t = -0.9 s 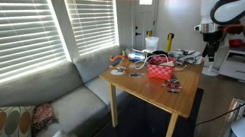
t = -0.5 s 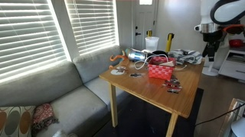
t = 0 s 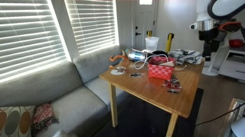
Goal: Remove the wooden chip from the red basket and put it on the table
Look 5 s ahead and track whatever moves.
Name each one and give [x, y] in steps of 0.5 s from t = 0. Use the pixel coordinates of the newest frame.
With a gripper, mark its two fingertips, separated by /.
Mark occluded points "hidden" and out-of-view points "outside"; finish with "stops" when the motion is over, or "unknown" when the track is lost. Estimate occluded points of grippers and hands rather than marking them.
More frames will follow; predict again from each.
light wooden block: [167, 65] [167, 65] [167, 65] [166, 65] [165, 64] [164, 61] [161, 51] [160, 52] [141, 56] [124, 67] [119, 68]
gripper: [209, 54]/[208, 60] [197, 52]/[195, 58] [183, 55]/[180, 61] [173, 61]/[171, 64] [170, 62]/[169, 63] [169, 58]/[168, 59] [168, 47]/[167, 48] [166, 50]/[165, 51] [148, 53]/[147, 54] [127, 68]/[125, 69] [123, 68]/[121, 69]

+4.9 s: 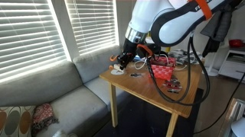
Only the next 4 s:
light wooden block: [119, 68] [117, 70] [117, 73] stops
gripper: [123, 68]/[121, 69] [121, 69]/[119, 70] [121, 72]/[119, 73] [121, 74]/[119, 75] [121, 75]/[119, 76] [122, 70]/[115, 74] [138, 54]/[128, 60] [155, 40]/[147, 45] [156, 39]/[148, 44]

